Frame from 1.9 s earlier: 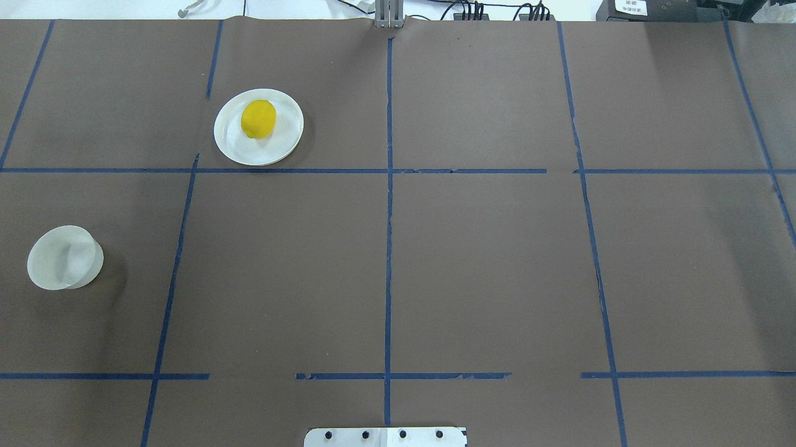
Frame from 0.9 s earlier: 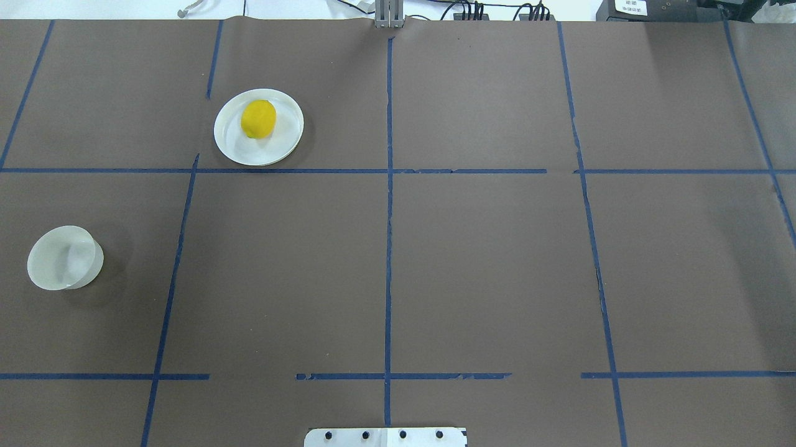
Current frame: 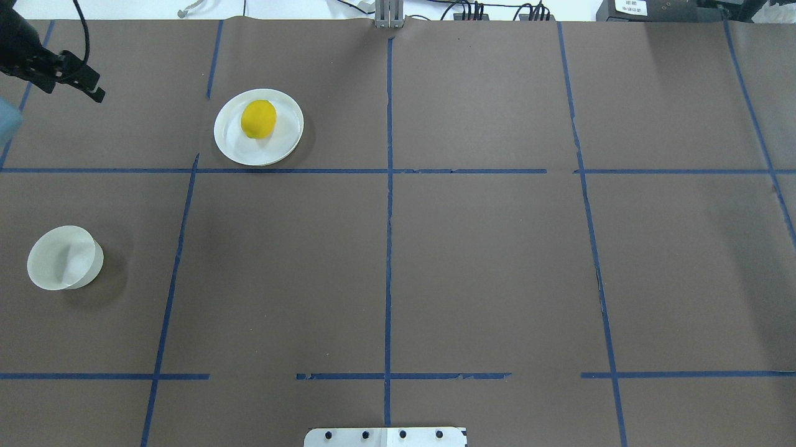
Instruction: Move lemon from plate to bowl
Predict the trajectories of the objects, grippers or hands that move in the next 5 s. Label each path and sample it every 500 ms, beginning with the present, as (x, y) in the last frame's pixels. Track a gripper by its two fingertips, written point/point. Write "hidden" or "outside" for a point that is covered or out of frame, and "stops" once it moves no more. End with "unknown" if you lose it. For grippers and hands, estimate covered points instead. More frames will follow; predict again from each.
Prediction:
yellow lemon: (259, 119) (259, 119) (259, 119) (259, 119) (259, 119) (259, 120) (245, 118) (208, 115) (119, 165) (66, 201) (55, 226)
robot's left gripper: (50, 88)/(97, 98) (140, 84)/(187, 90) (208, 92)/(252, 93) (230, 108)/(272, 109) (236, 122)/(277, 123) (243, 129)/(281, 129) (242, 118)/(270, 117) (198, 121)/(228, 120) (111, 169)/(145, 168) (37, 210)/(73, 210) (45, 240)/(80, 239)

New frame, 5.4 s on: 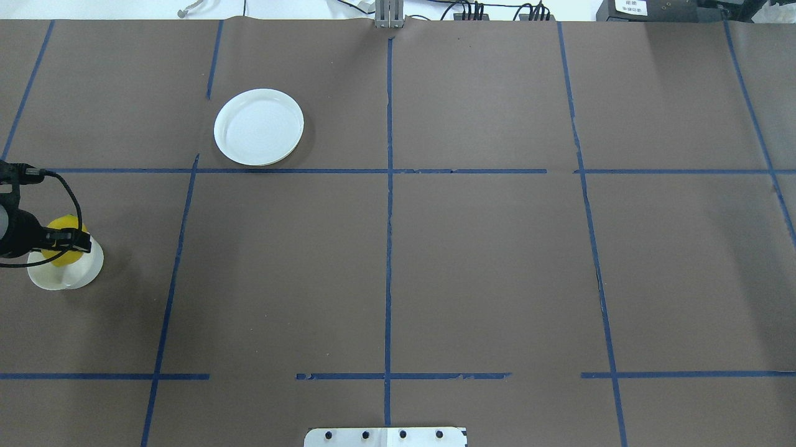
yellow lemon: (65, 240) (65, 252) stops
robot's left gripper: (50, 247)/(85, 247) (22, 254)/(72, 260) (8, 244)/(55, 255) outside outside outside outside outside outside stops

